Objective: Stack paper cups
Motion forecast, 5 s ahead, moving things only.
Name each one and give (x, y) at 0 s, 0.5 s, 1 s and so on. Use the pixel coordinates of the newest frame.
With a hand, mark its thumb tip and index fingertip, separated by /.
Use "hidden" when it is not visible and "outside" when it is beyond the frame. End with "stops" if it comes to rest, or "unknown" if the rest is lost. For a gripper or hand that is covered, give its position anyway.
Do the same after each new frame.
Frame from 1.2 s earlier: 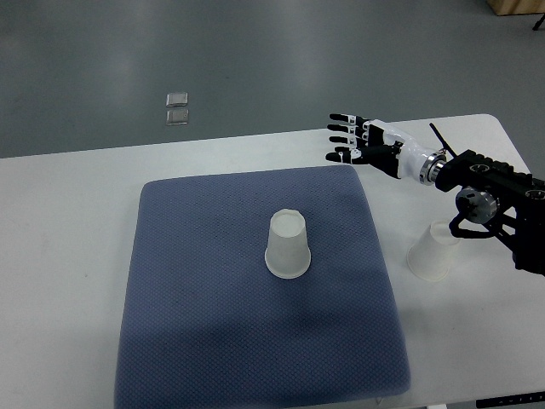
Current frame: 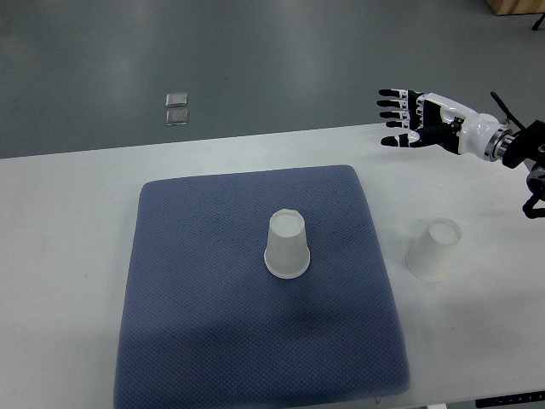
white paper cup: (433, 250) (433, 250) (433, 250) (433, 250) (433, 250) (433, 249) (433, 248) (432, 231) (399, 190) (339, 181) (308, 195)
black and white robot hand: (382, 142)/(380, 92) (425, 176)/(403, 116) (451, 224)/(407, 168) (459, 246)/(413, 193) (457, 256)/(412, 204) (454, 264)/(412, 216) (448, 260)/(415, 230) (446, 241)/(417, 214) (415, 200)/(383, 173) (357, 191)/(320, 162) (326, 205)/(290, 177)

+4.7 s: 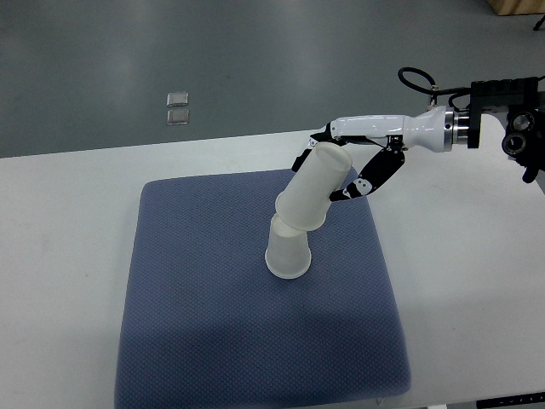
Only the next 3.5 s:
white paper cup: (313, 187) (305, 200) (292, 209) (294, 221) (288, 241) stops
black and white robot hand: (331, 198)/(293, 169) (323, 210)/(288, 182) (308, 218)/(274, 192) (314, 228)/(273, 192) (314, 224)/(271, 168) (319, 175)/(302, 114) (339, 164)/(335, 119) (350, 158)/(354, 123)

